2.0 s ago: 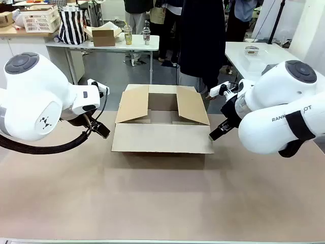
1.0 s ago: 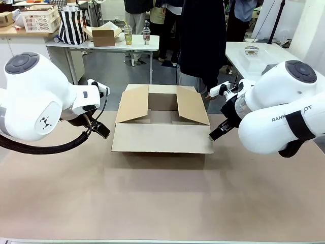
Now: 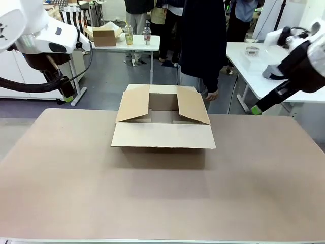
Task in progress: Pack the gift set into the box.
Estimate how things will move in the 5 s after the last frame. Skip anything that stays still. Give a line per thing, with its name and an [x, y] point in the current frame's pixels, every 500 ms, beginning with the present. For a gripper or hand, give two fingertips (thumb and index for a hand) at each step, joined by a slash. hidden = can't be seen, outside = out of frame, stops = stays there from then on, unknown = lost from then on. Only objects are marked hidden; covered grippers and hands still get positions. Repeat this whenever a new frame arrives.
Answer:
hand on the left: [216, 97]/[209, 100] [215, 98]/[207, 101] [215, 99]/[208, 103] [217, 102]/[209, 105] [218, 104]/[210, 107] [214, 101]/[208, 105] [206, 96]/[204, 101] [203, 93]/[200, 97] [218, 99]/[214, 103] [207, 99]/[205, 104] [230, 85]/[230, 86]
hand on the right: outside outside outside outside outside outside [294, 61]/[299, 64] [295, 60]/[300, 62] [255, 51]/[259, 54] [257, 57]/[262, 61] [262, 47]/[265, 48]
robot's left gripper: [66, 100]/[50, 81] [71, 102]/[54, 83] [71, 102]/[55, 83] [74, 100]/[57, 82] [67, 75]/[54, 70] [89, 93]/[86, 99] [86, 82]/[84, 88] [124, 78]/[113, 83] [153, 81]/[138, 81] [148, 83]/[128, 85] [161, 99]/[138, 97]
robot's right gripper: [276, 97]/[255, 108] [275, 99]/[254, 110] [273, 100]/[253, 112] [273, 100]/[253, 112] [304, 112]/[284, 102] [321, 95]/[318, 68] [319, 98]/[316, 71] [321, 99]/[318, 73] stops

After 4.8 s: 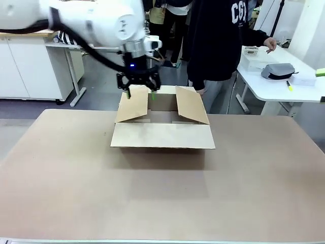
brown cardboard box: [163, 119] [163, 119] [163, 119] [162, 119] [157, 119] [156, 118] stops
gray zippered pouch: [278, 71] [278, 71] [278, 71] [278, 71] [278, 71] [278, 71] [277, 71] [284, 49] hidden [253, 56] [253, 56]
yellow highlighter: [289, 85] [289, 85] [282, 77] [277, 72] hidden hidden hidden hidden hidden hidden hidden
hand on the left: [204, 92]/[200, 96] [270, 74]/[275, 71] [277, 73]/[284, 71] [272, 68]/[276, 67] [260, 60]/[256, 62] [271, 72]/[276, 75] [270, 76]/[278, 79] [287, 49]/[285, 55] [264, 55]/[261, 60] outside outside
hand on the right: [269, 49]/[272, 51] [252, 43]/[255, 44] outside outside outside outside outside outside outside [303, 75]/[311, 74] [297, 79]/[303, 81]
robot's left gripper: [153, 99]/[131, 97] [165, 98]/[142, 95] [157, 108]/[136, 104] [151, 103]/[130, 98] [138, 99]/[117, 94] [129, 92]/[107, 88] [119, 94]/[95, 96] [114, 97]/[91, 104] [104, 93]/[84, 103] [101, 96]/[84, 108] [102, 95]/[84, 107]

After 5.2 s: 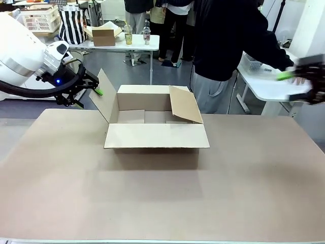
hand on the left: outside outside outside outside outside [244, 88]/[239, 94] [217, 94]/[214, 99] [224, 88]/[222, 92] [241, 78]/[238, 83] [257, 69]/[254, 74] [249, 65]/[245, 70]
robot's right gripper: [292, 100]/[283, 78] [202, 92]/[181, 89] [187, 100]/[165, 103] [188, 93]/[168, 93] [190, 91]/[171, 94] [168, 92]/[149, 97] [181, 91]/[162, 99] [193, 97]/[173, 106] [204, 88]/[184, 96] [225, 84]/[203, 91] [233, 86]/[210, 91]

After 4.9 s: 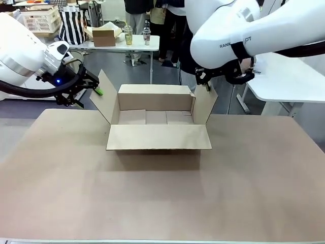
white plastic basket: [246, 62] hidden [197, 60] [181, 58] [164, 67] [158, 100] [157, 115] stops
gray zippered pouch: hidden hidden [194, 56] [179, 52] [165, 59] [157, 92] [155, 109] stops
white rectangular case: hidden hidden [202, 64] [182, 61] [165, 71] [159, 106] [158, 124] stops
hand on the left: [249, 65]/[245, 70] outside [176, 54]/[176, 66] [155, 49]/[153, 58] [135, 56]/[131, 63] [127, 90]/[120, 97] [125, 108]/[119, 114] [144, 66]/[147, 73] outside outside outside
hand on the right: outside outside [214, 47]/[217, 55] [204, 47]/[208, 54] [192, 56]/[198, 62] [182, 83]/[194, 90] [180, 97]/[192, 107] [181, 67]/[182, 75] outside outside outside
robot's right gripper: [233, 84]/[209, 89] [231, 89]/[207, 91] [224, 99]/[204, 94] [223, 103]/[204, 95] stops

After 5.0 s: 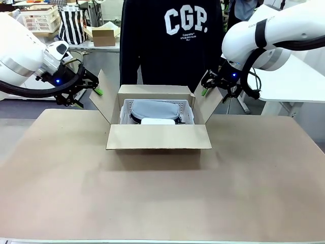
hand on the left: outside outside outside outside outside [109, 99]/[95, 100] [116, 96]/[105, 101] [121, 98]/[113, 105] [125, 98]/[113, 106] [123, 103]/[111, 116] [119, 110]/[110, 128]
hand on the right: outside outside [218, 108]/[216, 113] [219, 110]/[216, 114] [217, 109]/[217, 113] [205, 101]/[211, 105] [196, 96]/[201, 101] [192, 98]/[195, 102] [187, 97]/[197, 102] [176, 94]/[184, 100] [165, 93]/[166, 100]
robot's left gripper: [101, 94]/[83, 106] [101, 94]/[83, 106] [102, 88]/[84, 100] [49, 35]/[53, 61] [48, 65]/[55, 94] [43, 63]/[51, 92] stops
robot's right gripper: [223, 103]/[203, 95] [223, 103]/[203, 95] [219, 98]/[201, 89] [258, 37]/[256, 5] [277, 87]/[280, 58] [270, 93]/[271, 66] stops

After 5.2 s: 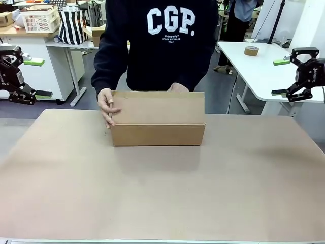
brown cardboard box: [157, 119] [157, 120] [157, 120] [157, 128] [164, 131] [161, 139] [158, 144] stops
hand on the left: [120, 110]/[114, 125] [126, 109]/[120, 120] [140, 112]/[128, 125] [138, 113]/[117, 126] [150, 98]/[135, 108] [154, 97]/[141, 106] [153, 101]/[140, 110] stops
hand on the right: [166, 93]/[166, 100] [165, 93]/[166, 100] [165, 94]/[165, 100] [178, 107]/[187, 113] [179, 102]/[190, 109] [179, 106]/[191, 113] [176, 105]/[184, 113] [174, 101]/[179, 110] stops
robot's left gripper: [43, 65]/[51, 94] [43, 65]/[51, 94] [43, 65]/[51, 94] [43, 65]/[51, 94] [43, 65]/[51, 94] [43, 65]/[51, 94] [43, 65]/[51, 94] [43, 65]/[51, 94] [51, 66]/[57, 92] [113, 71]/[114, 76] [125, 69]/[122, 67]
robot's right gripper: [272, 92]/[274, 64] [272, 92]/[274, 64] [272, 92]/[274, 64] [272, 92]/[274, 64] [272, 92]/[274, 65] [272, 92]/[274, 65] [272, 92]/[274, 65] [272, 92]/[274, 65] [266, 93]/[267, 66] [213, 101]/[211, 90] [209, 105]/[207, 99]

